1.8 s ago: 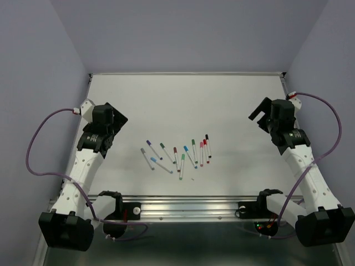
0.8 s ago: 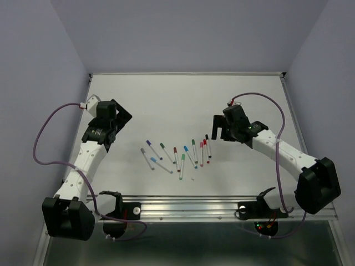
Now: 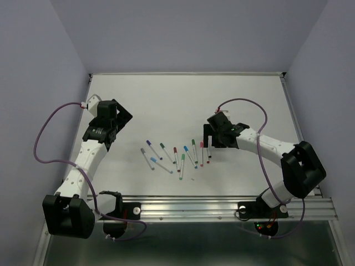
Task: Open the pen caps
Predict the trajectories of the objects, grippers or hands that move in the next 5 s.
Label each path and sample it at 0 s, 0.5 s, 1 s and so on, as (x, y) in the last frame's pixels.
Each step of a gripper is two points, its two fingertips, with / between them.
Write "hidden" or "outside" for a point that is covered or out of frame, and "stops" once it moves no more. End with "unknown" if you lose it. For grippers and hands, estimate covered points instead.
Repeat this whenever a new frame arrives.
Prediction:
robot's right gripper: (207, 144)/(224, 144) (206, 146)/(224, 145) (209, 139)/(227, 141) (211, 138)/(229, 140) (208, 140)/(226, 142) (207, 139)/(225, 141) (206, 139)/(223, 141) (205, 140)/(222, 142) (205, 140)/(222, 141) (206, 142)/(224, 144) (208, 147)/(225, 148)

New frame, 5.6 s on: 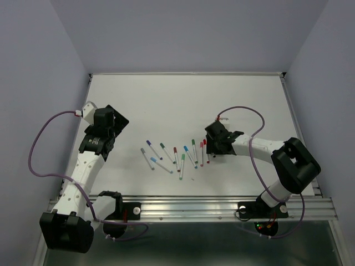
white pen with black end: (211, 147) (212, 145) (210, 135) (197, 134) (189, 133) (188, 132) (190, 142) (196, 149) (217, 136) (235, 127) (235, 130)
black pen cap: (207, 137) (209, 134) (207, 125) hidden hidden hidden hidden hidden (147, 107) (147, 105) (146, 108)
robot's left gripper: (110, 133)/(123, 119) (110, 132)/(123, 119) (131, 123)/(144, 113) (171, 120)/(182, 117) (181, 119)/(189, 116) (186, 118)/(187, 118) (185, 119)/(187, 118) (166, 98)/(168, 97) (146, 105)/(148, 104) (142, 109)/(144, 108) (141, 113)/(145, 111)
robot's right gripper: (210, 150)/(222, 150) (212, 148)/(213, 148) (209, 138)/(210, 138) (191, 134)/(192, 134) (187, 136)/(187, 135) (186, 135)/(187, 135) (189, 139)/(190, 138) (197, 159)/(197, 158) (215, 133)/(216, 133) (236, 129)/(237, 129) (236, 131)/(237, 132)

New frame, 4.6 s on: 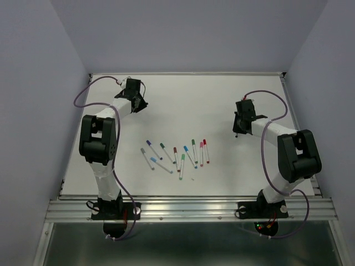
white pen with red end: (206, 152) (206, 152) (206, 152) (206, 152) (207, 151) (207, 149) (201, 139) (190, 134) (187, 131) stops
red pen cap: (205, 142) (205, 142) (205, 142) (205, 142) (205, 142) hidden (197, 128) (185, 122) (183, 120) stops
robot's left gripper: (142, 108)/(144, 107) (141, 113)/(145, 111) (138, 114)/(149, 109) (131, 110)/(146, 102) (128, 116)/(143, 107) (129, 116)/(144, 108) (157, 114)/(171, 110) (180, 116)/(190, 113) (188, 114)/(190, 114) stops
robot's right gripper: (237, 130)/(238, 130) (236, 132)/(237, 132) (228, 132)/(243, 134) (209, 134)/(226, 133) (205, 153)/(221, 149) (207, 150)/(207, 150) (199, 137)/(199, 137) (186, 134)/(187, 134) (185, 131)/(185, 130) (182, 129)/(187, 126) (182, 127)/(182, 127)

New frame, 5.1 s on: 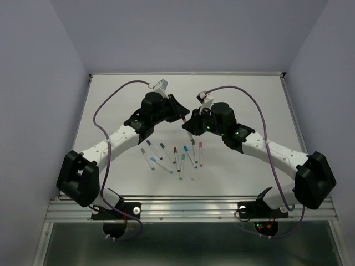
white pen with red end: (188, 130) (202, 146) (213, 144) (223, 135) (224, 135) (224, 136) (224, 136) (224, 136) hidden hidden (224, 136)
red pen cap: (184, 119) (159, 95) (144, 100) (140, 111) stops
robot's left gripper: (187, 111)/(188, 110) (150, 84)/(152, 83) (142, 101)/(143, 99) (139, 110)/(140, 109) (137, 112)/(139, 111) (135, 114)/(143, 109) (128, 100)/(142, 92) (122, 107)/(137, 97) (122, 116)/(137, 107) (124, 118)/(139, 109) (125, 119)/(140, 110)
robot's right gripper: (182, 126)/(182, 126) (196, 150)/(197, 150) (213, 139)/(214, 139) (223, 133)/(224, 133) (224, 132)/(224, 132) (221, 133)/(228, 133) (217, 120)/(234, 121) (202, 128)/(219, 127) (196, 141)/(213, 141) (199, 146)/(215, 147) (200, 152)/(209, 152)

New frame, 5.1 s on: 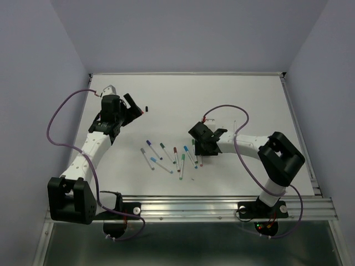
white pen with pink end: (201, 155) (203, 151) (200, 145) (187, 139) (182, 132) (182, 134) (184, 138) (184, 139) (181, 131) (176, 113) (177, 117)
pink pen cap: hidden hidden (198, 133) (183, 129) hidden hidden hidden hidden hidden hidden hidden
robot's left gripper: (125, 119)/(140, 110) (127, 118)/(142, 110) (146, 116)/(160, 111) (175, 119)/(187, 118) (182, 119)/(185, 119) (182, 120)/(184, 120) (183, 124)/(185, 124) (183, 126)/(185, 126) (174, 111)/(176, 110) (174, 100)/(176, 99) (177, 105)/(178, 104)
robot's right gripper: (199, 153)/(209, 153) (203, 153)/(204, 153) (199, 140)/(200, 140) (184, 136)/(184, 135) (178, 128)/(179, 128) (178, 131)/(179, 131) (180, 136)/(180, 136) (181, 139)/(181, 139) (183, 158)/(183, 158) (182, 155)/(186, 152) (173, 126)/(181, 120)

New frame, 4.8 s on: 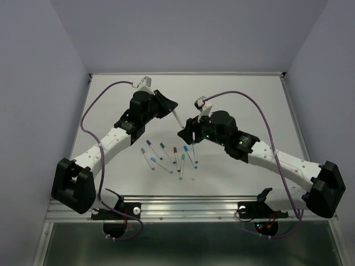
white pen with pink end: (176, 116) (178, 119) (178, 120) (179, 121) (179, 121) (180, 124) (189, 146) (210, 140) (216, 134) (214, 137) (213, 139)
pink pen cap: hidden hidden hidden (173, 112) (173, 112) (174, 115) hidden (137, 111) (134, 120) (134, 126) (135, 123)
robot's left gripper: (175, 104)/(177, 104) (178, 106)/(179, 106) (176, 107)/(180, 104) (175, 107)/(179, 105) (175, 106)/(176, 105) (174, 108)/(175, 107) (140, 89)/(141, 88) (133, 107)/(135, 106) (130, 119)/(131, 118) (131, 125)/(133, 124) (133, 123)/(134, 121)
robot's right gripper: (177, 134)/(185, 128) (174, 122)/(175, 121) (174, 123)/(175, 122) (175, 125)/(176, 124) (175, 126)/(176, 125) (176, 131)/(177, 130) (186, 155)/(187, 155) (211, 142)/(213, 142) (214, 137)/(216, 137) (211, 138)/(223, 138) (203, 132)/(219, 129)

